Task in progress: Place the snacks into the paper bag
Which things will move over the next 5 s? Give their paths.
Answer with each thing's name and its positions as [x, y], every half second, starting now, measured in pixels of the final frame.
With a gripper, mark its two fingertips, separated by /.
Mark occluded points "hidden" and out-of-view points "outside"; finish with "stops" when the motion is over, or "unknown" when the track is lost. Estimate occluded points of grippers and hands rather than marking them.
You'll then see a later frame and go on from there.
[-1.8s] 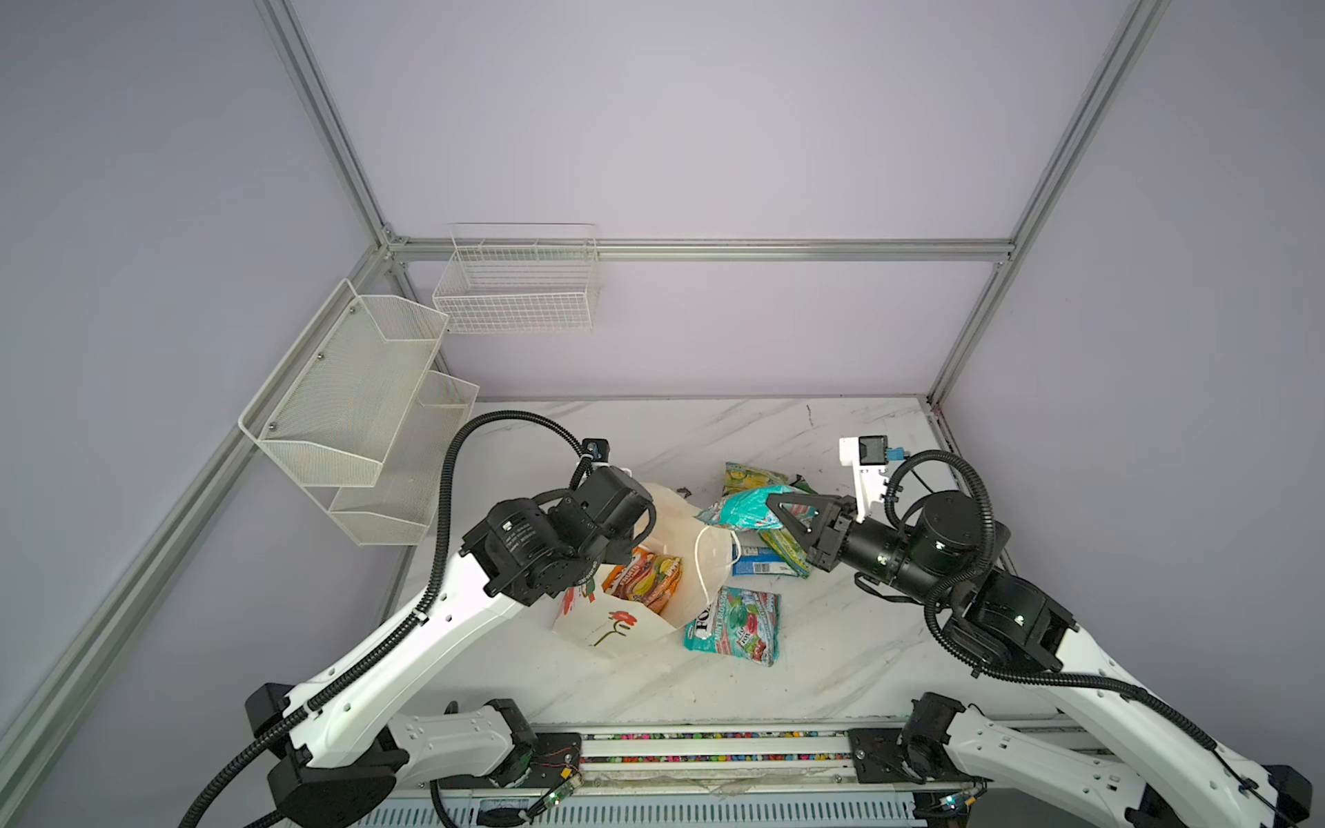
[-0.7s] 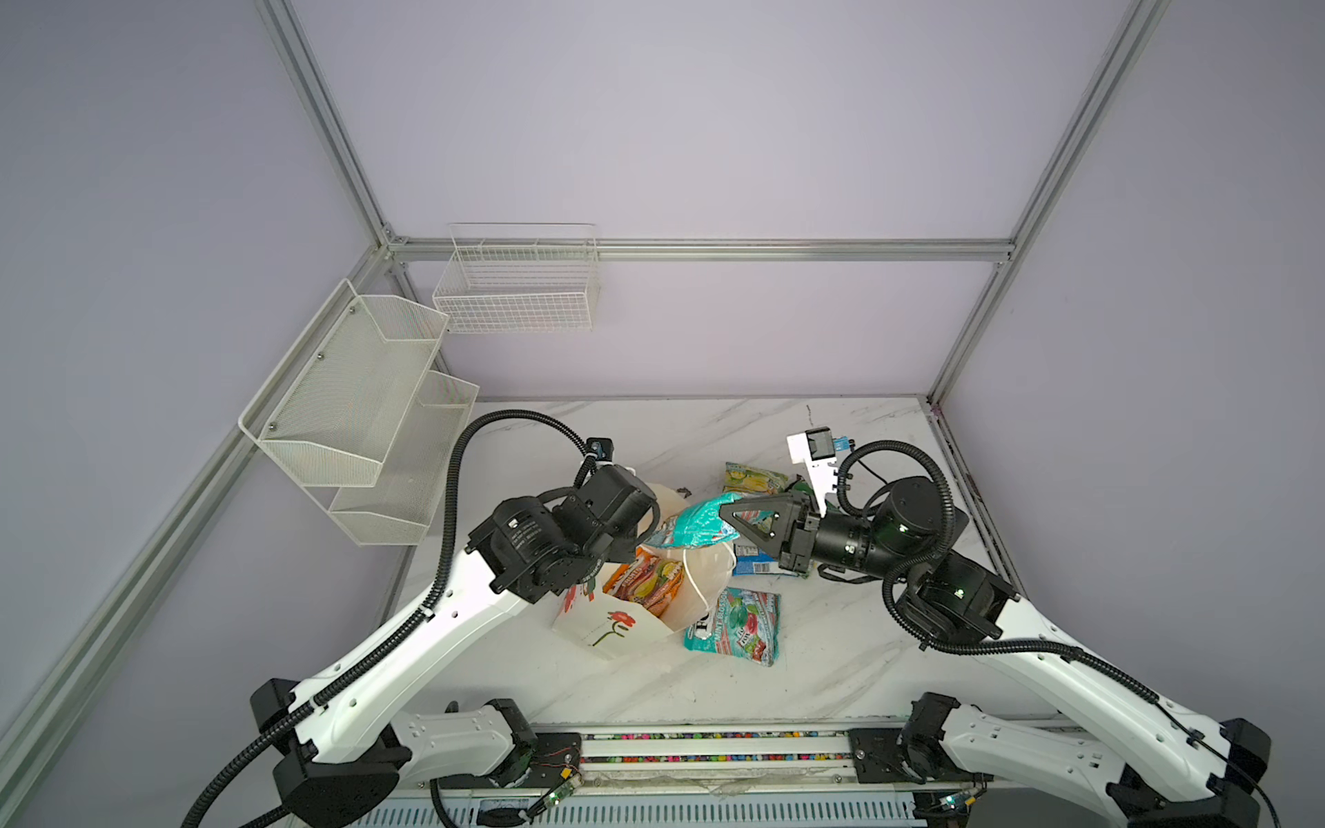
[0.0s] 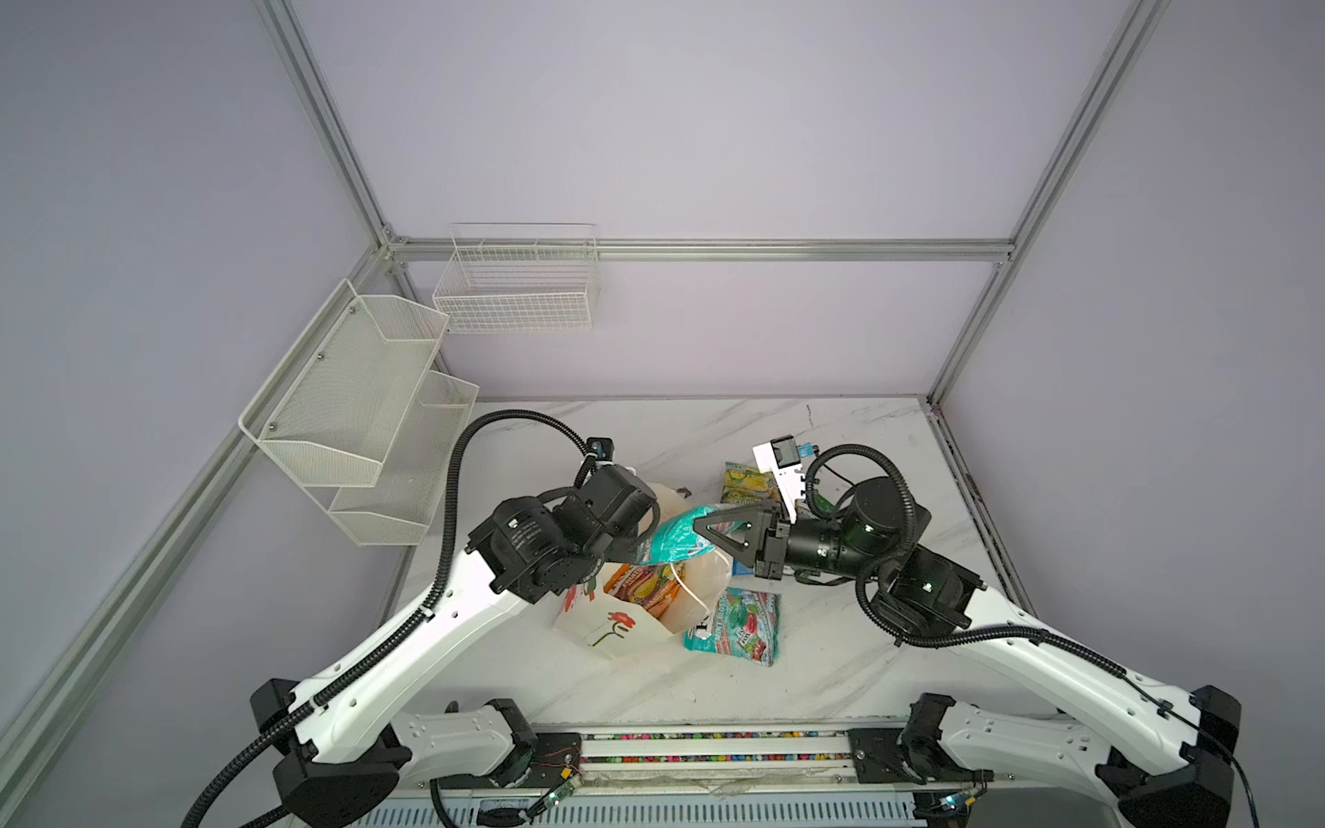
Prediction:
plain teal snack pouch: [679, 538] [671, 544] [669, 546] [666, 575] [665, 592] stops
robot's right gripper: [695, 526]/[695, 525] [685, 533]/[686, 533] [683, 534]/[684, 533] [681, 534]/[685, 527] [688, 537]/[695, 525] [702, 541]/[715, 529] [714, 556]/[734, 548] [724, 553]/[750, 549] [729, 562]/[759, 560] [736, 566]/[767, 567] [765, 556]/[797, 564]

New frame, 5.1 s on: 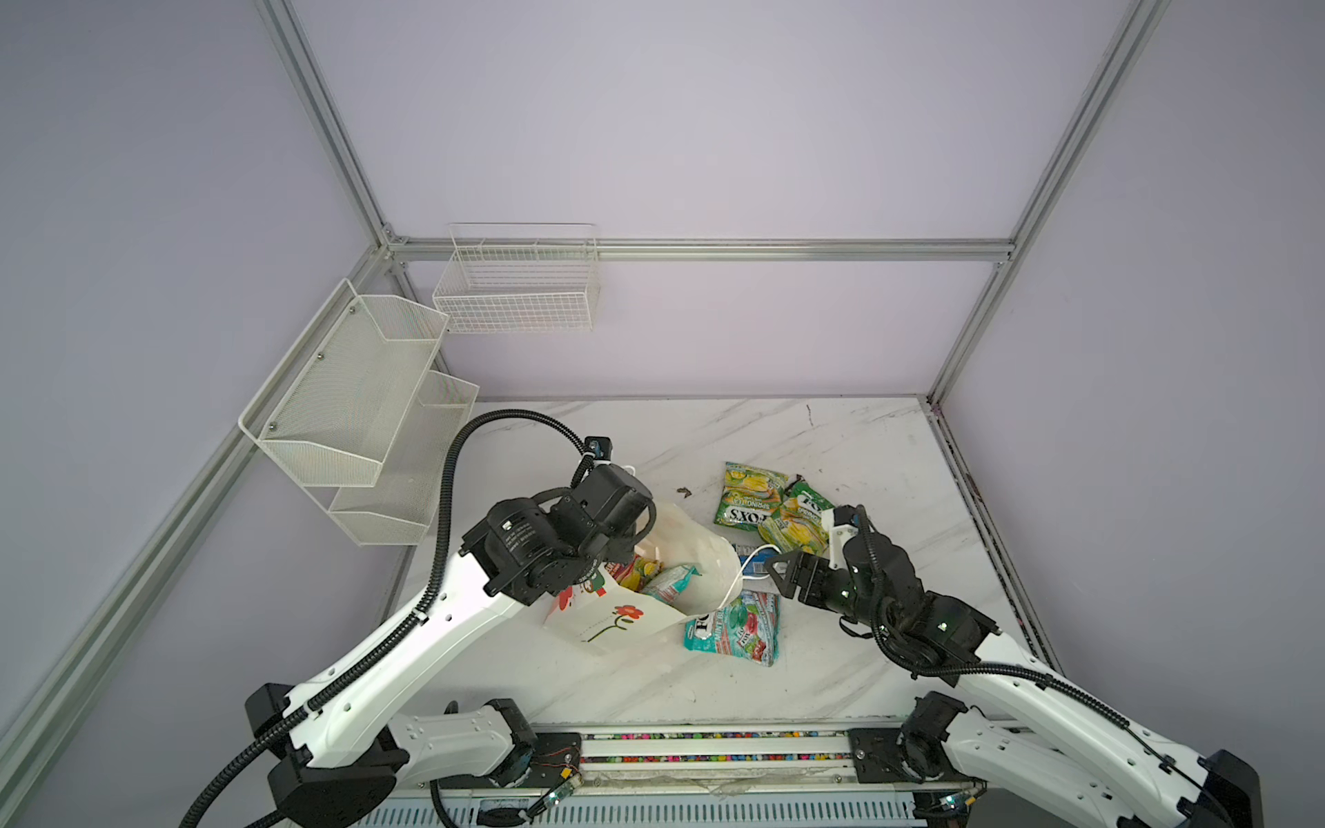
teal and red candy bag: [733, 623] [733, 623] [733, 623] [733, 623] [733, 623] [733, 623] [733, 623] [727, 625] [725, 621] [731, 615] [744, 598]
robot's right gripper: [767, 562]/[799, 571] [761, 593]/[792, 601] [750, 597]/[778, 598] [750, 604]/[776, 602] [756, 611]/[789, 619] [756, 619]/[786, 630] [753, 623]/[777, 632] [760, 626]/[766, 629] [760, 621]/[762, 621] [759, 609]/[761, 609] [763, 593]/[764, 593]

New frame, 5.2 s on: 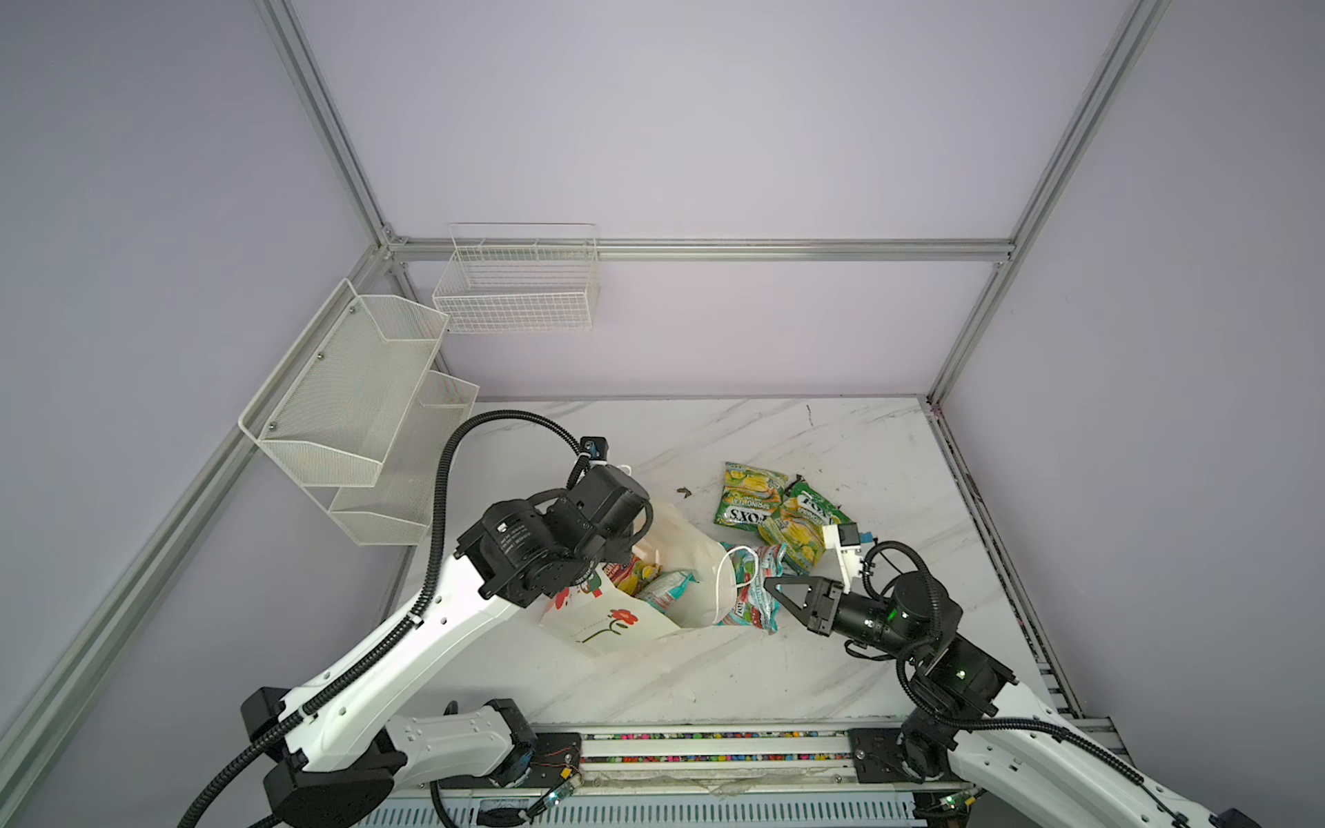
teal and red candy bag: [749, 588] [762, 567] [769, 537] [759, 522] [743, 522] [738, 530] [732, 538] [717, 553] [701, 564] [689, 558] [679, 553]
robot's right gripper: [766, 583]/[767, 583] [775, 566]/[775, 566] [794, 536]/[794, 535] [784, 521]/[785, 520] [758, 510]/[758, 509] [750, 513]/[749, 512] [754, 522]/[753, 522] [740, 532]/[740, 531] [705, 545]/[704, 544] [689, 534]/[689, 533] [674, 525]/[674, 524]

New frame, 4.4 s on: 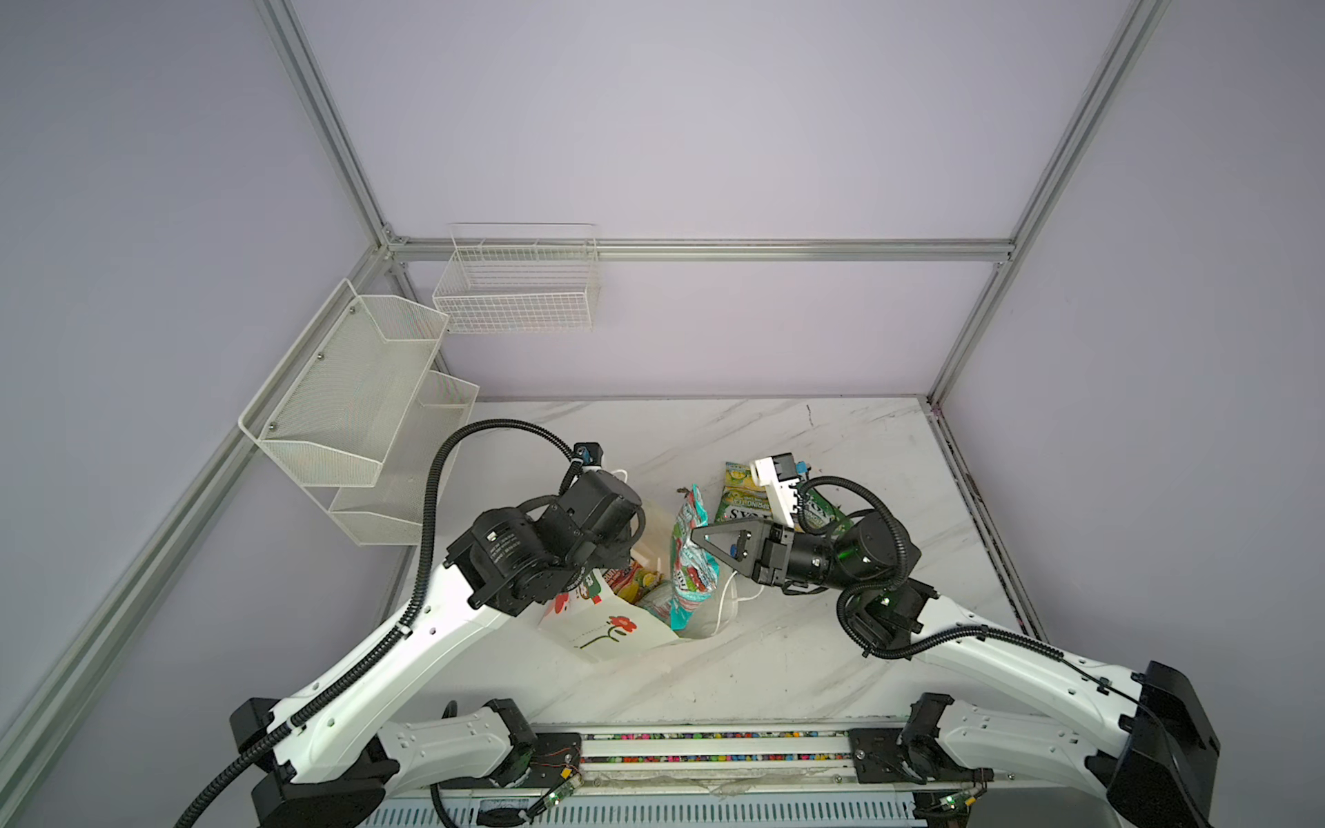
teal and red candy bag: [692, 559] [681, 554] [671, 549] [660, 555] [650, 557] [641, 557] [638, 557] [636, 558] [634, 566] [632, 574] [631, 579]
robot's right gripper: [693, 535]/[693, 535] [675, 527]/[675, 527] [671, 524]/[670, 524] [657, 536]/[657, 535] [650, 537]/[650, 536] [642, 540]/[642, 540] stops

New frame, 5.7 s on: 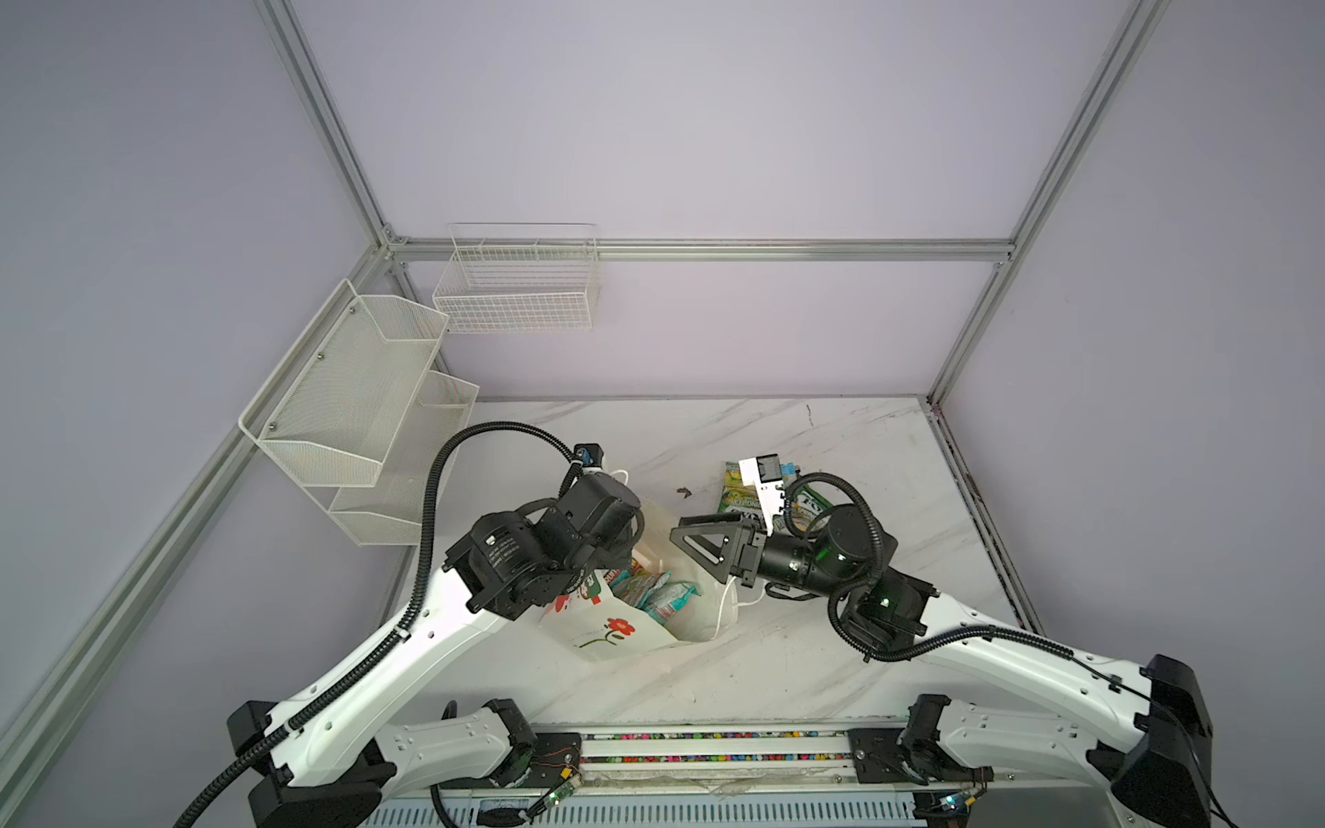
robot's right gripper: [672, 535]/[680, 524] [698, 520]/[720, 513] [734, 498]/[759, 502] [762, 499]/[788, 514] [780, 509]/[807, 530] [795, 521]/[823, 548] [811, 536]/[838, 567] [809, 541]/[834, 572] [799, 529]/[820, 556] [806, 548]/[814, 558] [810, 557]/[812, 560]

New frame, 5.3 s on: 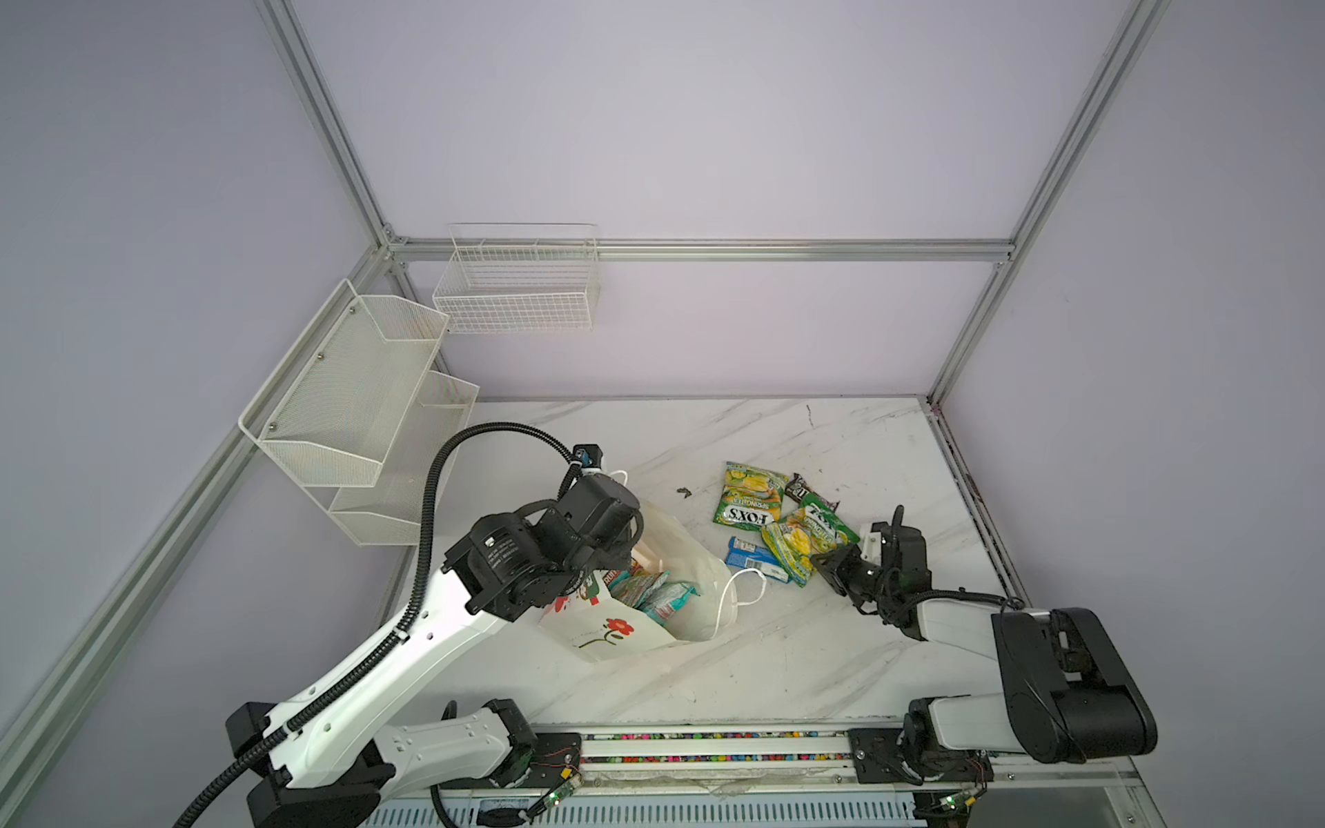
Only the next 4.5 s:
green and yellow candy bag: [809, 540] [813, 545] [820, 540] [822, 528] [821, 515] [820, 505] [820, 500] [820, 495] [821, 491] [810, 501]
robot's right gripper: [813, 560]/[815, 563] [818, 562]/[820, 565] [823, 547]/[825, 549] [823, 533]/[825, 535] [823, 520]/[825, 522] [823, 512]/[824, 513] [828, 507]/[828, 508] [833, 510]/[832, 510] [838, 512]/[837, 511] [836, 522]/[834, 520]

